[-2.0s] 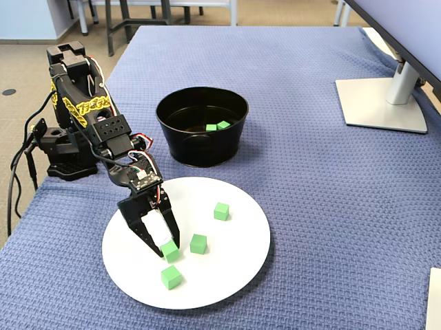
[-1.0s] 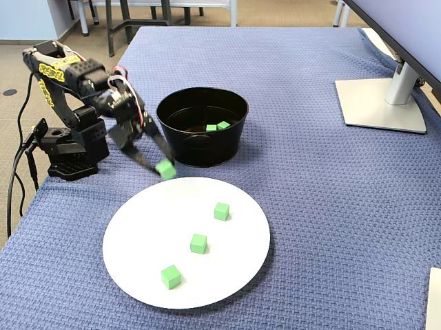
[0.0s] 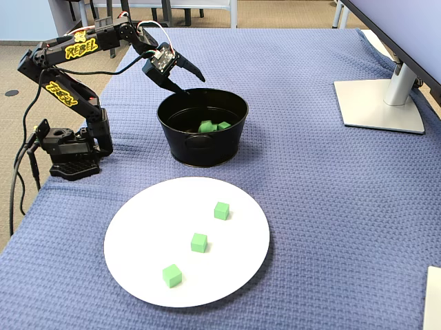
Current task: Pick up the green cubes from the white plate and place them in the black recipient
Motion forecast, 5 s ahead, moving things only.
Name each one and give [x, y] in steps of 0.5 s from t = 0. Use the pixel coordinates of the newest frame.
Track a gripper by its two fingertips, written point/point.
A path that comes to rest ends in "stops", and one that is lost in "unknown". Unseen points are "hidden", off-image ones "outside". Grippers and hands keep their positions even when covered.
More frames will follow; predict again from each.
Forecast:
green cube: [171, 277] [171, 277] [171, 277] [171, 277] [171, 277] [171, 277] [169, 277] [166, 278] [163, 278] [159, 253] [155, 211]
gripper: [194, 95]/[201, 87] [189, 130]/[197, 122] [173, 190]/[183, 183] [173, 207]/[184, 201] [169, 226]/[181, 220] [172, 244]/[183, 237] [174, 256]/[186, 249] [162, 272]/[175, 266] [153, 287]/[167, 280] [153, 290]/[156, 289] [139, 250]/[142, 249]

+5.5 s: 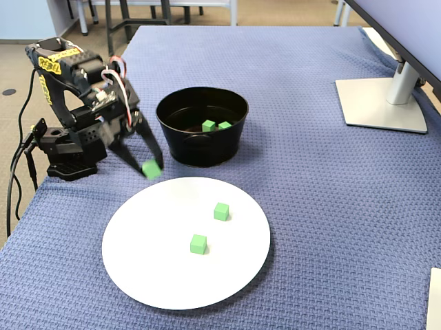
green cube: [151, 169] [165, 116] [187, 102] [194, 129] stops
gripper: [151, 179]/[153, 178] [167, 121]/[169, 120] [187, 96]/[188, 94] [185, 98]/[200, 80] [168, 155]/[185, 143] [165, 209]/[183, 200] [175, 234]/[194, 226] [182, 251]/[199, 245] [193, 253]/[209, 246] [193, 253]/[204, 248] [194, 253]/[197, 252]

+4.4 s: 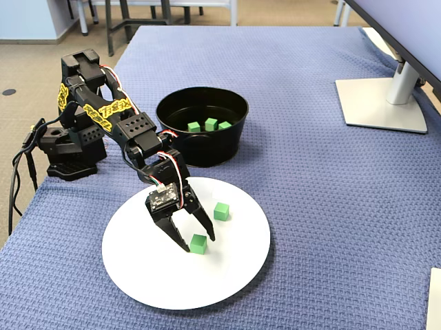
green cube: [198, 243] [196, 246] [174, 210] [181, 170] [188, 130] [199, 120] [213, 130] stops
gripper: [193, 253]/[206, 247] [194, 253]/[197, 252] [175, 221]/[177, 220] [160, 126]/[162, 124] [182, 107]/[184, 105] [182, 109]/[193, 97] [181, 165]/[195, 156] [196, 189]/[207, 181] [198, 205]/[208, 196] [209, 212]/[218, 203] [212, 221]/[221, 212]

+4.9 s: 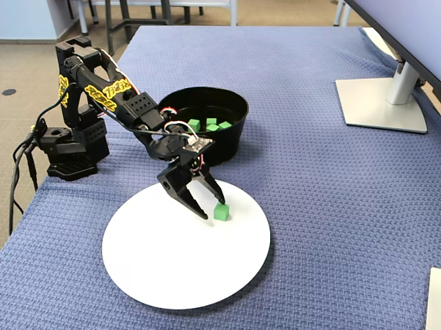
green cube: [221, 211] [223, 212] [223, 212] [223, 212] [223, 212] [223, 212] [221, 210] [218, 205] [196, 180] [166, 109] [196, 127]
gripper: [212, 219]/[221, 210] [215, 221]/[223, 213] [215, 210]/[223, 202] [219, 212]/[227, 203] [221, 215]/[228, 207] [222, 217]/[229, 210] [222, 221]/[229, 214] [224, 221]/[225, 220] [198, 189]/[200, 187] [162, 113]/[164, 112] [187, 106]/[192, 102]

